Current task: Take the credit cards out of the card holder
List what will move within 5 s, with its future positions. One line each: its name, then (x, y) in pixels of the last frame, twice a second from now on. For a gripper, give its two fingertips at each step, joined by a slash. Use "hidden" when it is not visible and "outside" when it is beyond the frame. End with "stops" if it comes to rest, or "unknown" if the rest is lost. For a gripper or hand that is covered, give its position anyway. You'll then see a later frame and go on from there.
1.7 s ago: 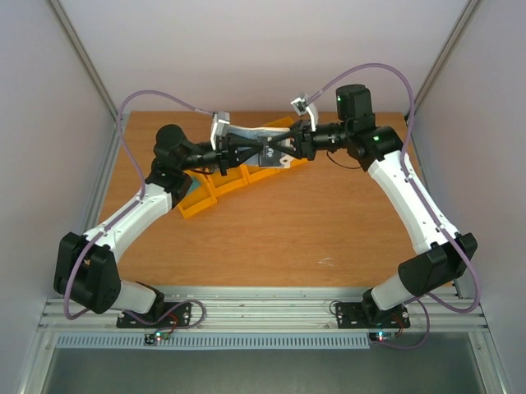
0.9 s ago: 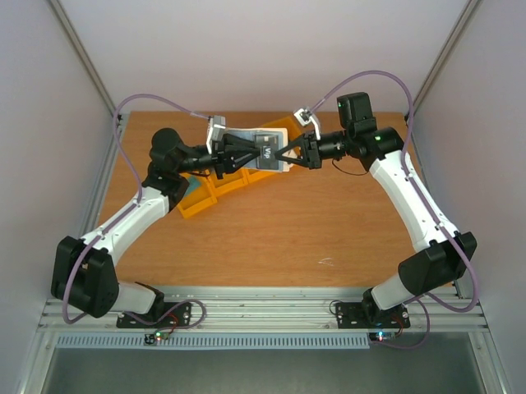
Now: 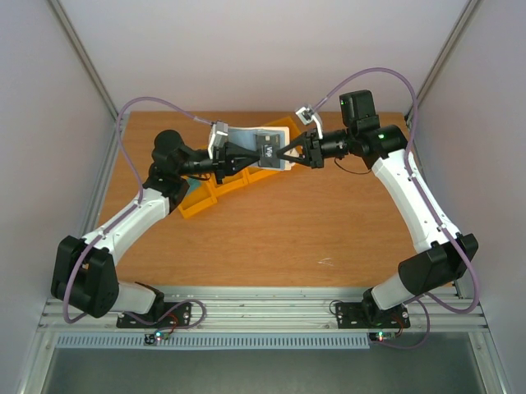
card holder with clear sleeves: (259, 148) (261, 148) (261, 149) (263, 146) (285, 152) (280, 199) (277, 231) stops
black VIP card: (268, 151) (270, 152) (270, 153) (264, 149) (254, 140) (250, 137) (249, 136) (252, 142) (258, 149) stops
robot's left gripper: (259, 154)/(259, 154) (259, 153)/(259, 153) (259, 155)/(259, 155) (254, 152)/(254, 152) (244, 146)/(244, 146) (241, 142)/(241, 142) (240, 143)/(240, 143) (245, 150)/(245, 150) (251, 157)/(251, 157) stops
robot's right gripper: (277, 155)/(277, 155) (281, 154)/(281, 154) (281, 157)/(281, 155) (285, 152)/(285, 152) (301, 155)/(301, 155) (285, 216)/(285, 216) (299, 219)/(310, 218) (277, 172)/(283, 156) (266, 168)/(267, 158) (271, 163)/(273, 153) (269, 156)/(269, 154)

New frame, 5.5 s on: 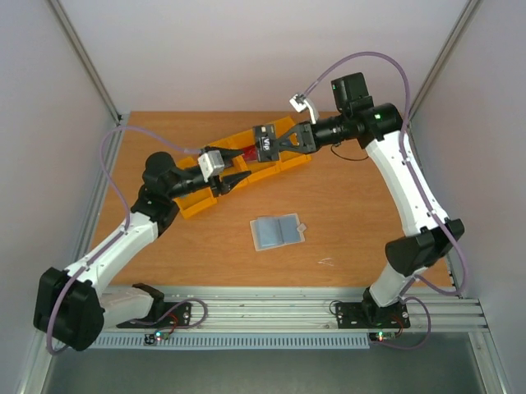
black VIP card: (265, 143) (256, 168) (256, 168) (256, 167) hidden (219, 162) (219, 162) (219, 162) (219, 162) (219, 162) hidden
robot's left gripper: (242, 150)/(250, 170) (245, 162)/(249, 171) (249, 169)/(249, 169) (242, 155)/(242, 155) (221, 151)/(221, 151) (216, 147)/(216, 147) (214, 152)/(214, 152) (215, 154)/(215, 154) (215, 153)/(217, 160) (219, 151)/(224, 164) (234, 166)/(241, 180)
robot's right gripper: (273, 146)/(273, 146) (264, 167)/(264, 167) (262, 167)/(262, 167) (293, 155)/(306, 151) (319, 140)/(340, 134) (323, 139)/(343, 134) (322, 138)/(342, 135) (322, 139)/(341, 135) (322, 138)/(341, 135) (320, 138)/(338, 135) (298, 183)/(311, 181)

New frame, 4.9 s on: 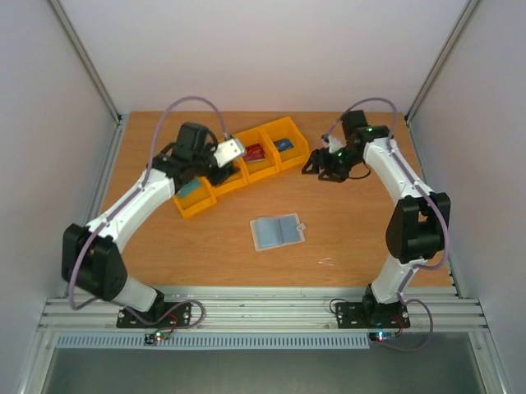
card holder with clear sleeves: (277, 231) (278, 231) (277, 226) (272, 224) (270, 222) (270, 229) (271, 236) stops
robot's left gripper: (231, 156)/(239, 170) (246, 216)/(250, 230) (256, 217)/(256, 230) (257, 216)/(256, 229) (258, 214)/(256, 229) (255, 217)/(249, 242) (246, 201)/(255, 229) (236, 200)/(257, 207) (236, 230)/(256, 230) (241, 234)/(259, 229) (246, 229)/(262, 223)
robot's right gripper: (302, 176)/(315, 174) (285, 214)/(297, 213) (290, 224)/(296, 223) (275, 221)/(279, 221) (268, 218)/(274, 218) (272, 221)/(278, 221) (273, 225)/(279, 225) (283, 230)/(292, 227) (281, 234)/(290, 230) (271, 225)/(282, 220) (270, 228)/(279, 224)

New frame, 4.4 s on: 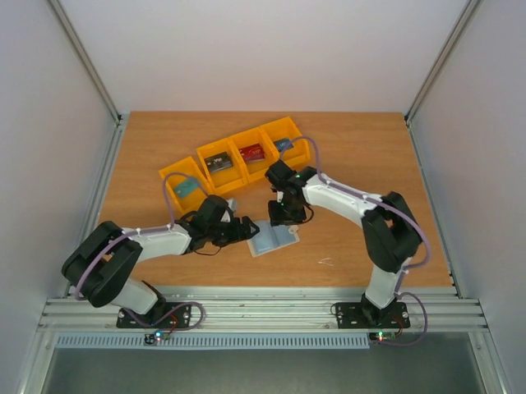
card holder with clear sleeves: (272, 236) (273, 236) (274, 236) (275, 236) (278, 223) (281, 176) (273, 147) (272, 138) stops
robot's left gripper: (240, 234)/(259, 230) (246, 230)/(261, 223) (251, 228)/(260, 224) (256, 230)/(256, 230) (260, 218)/(261, 218) (257, 166)/(257, 167) (244, 138)/(245, 138) (243, 131)/(244, 132) (244, 132)/(244, 133) (244, 132)/(245, 133) (244, 134)/(246, 138)
robot's right gripper: (272, 227)/(282, 222) (271, 227)/(281, 223) (263, 231)/(270, 230) (264, 229)/(269, 229) (298, 201)/(304, 201) (310, 174)/(316, 163) (304, 149)/(310, 132) (299, 150)/(305, 136) (282, 155)/(287, 135) (274, 156)/(282, 135) (278, 141)/(278, 141)

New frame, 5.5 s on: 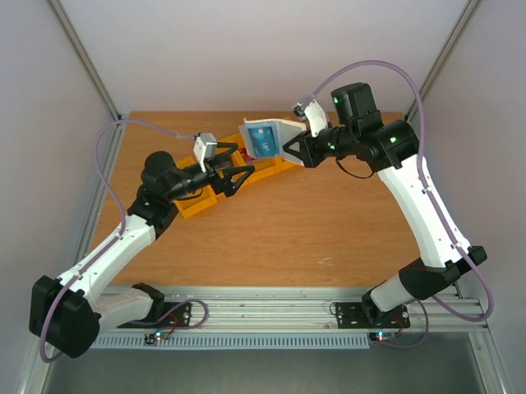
card holder with clear sleeves: (273, 140) (265, 156) (258, 150) (251, 144) (245, 139) (248, 137) (248, 140) (247, 143) (251, 150) stops
blue VIP card: (263, 141) (253, 160) (247, 155) (240, 150) (236, 145) (239, 145) (240, 147) (239, 148) (244, 153) (249, 154) (255, 152)
robot's left gripper: (236, 143)/(253, 165) (242, 146)/(252, 171) (249, 161)/(249, 162) (231, 155)/(232, 156) (233, 151)/(234, 152) (238, 152)/(239, 153) (239, 154)/(240, 155) (239, 152)/(241, 158) (238, 153)/(242, 160) stops
robot's right gripper: (283, 148)/(283, 148) (275, 164)/(275, 164) (271, 165)/(271, 162) (284, 152)/(291, 137) (248, 152)/(251, 143) (258, 146)/(260, 140) (251, 152)/(251, 152) (252, 155)/(252, 155) (258, 159)/(258, 159) (261, 160)/(261, 160) (265, 159)/(265, 159)

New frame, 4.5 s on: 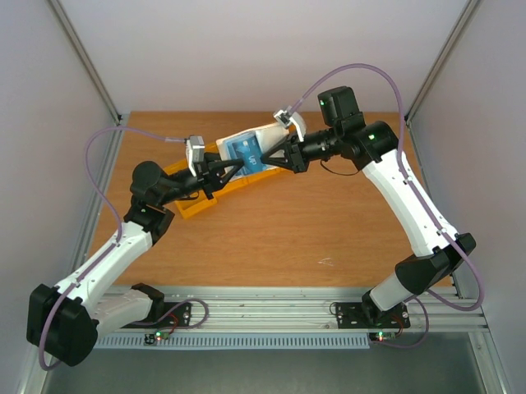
card holder with clear sleeves: (254, 151) (255, 151) (256, 150) (262, 176) (273, 205) (276, 216) stops
blue VIP card: (249, 154) (256, 152) (264, 150) (287, 144) (296, 150) (295, 157) (296, 160) (275, 195) (265, 208) (260, 206) (257, 181)
robot's left gripper: (239, 155)/(241, 159) (240, 156)/(241, 158) (240, 156)/(241, 158) (243, 174)/(244, 175) (264, 205)/(265, 205) (264, 214)/(267, 216) (251, 201)/(263, 209) (235, 175)/(240, 196) (243, 193)/(243, 209) (250, 206)/(250, 206) (245, 172)/(245, 172)
robot's right gripper: (262, 160)/(262, 160) (265, 159)/(265, 159) (277, 154)/(277, 154) (306, 141)/(306, 141) (304, 154)/(304, 154) (304, 158)/(304, 158) (305, 162)/(305, 162) (278, 197)/(278, 197) (266, 210)/(266, 210) (264, 206)/(264, 206) (271, 180)/(274, 158)

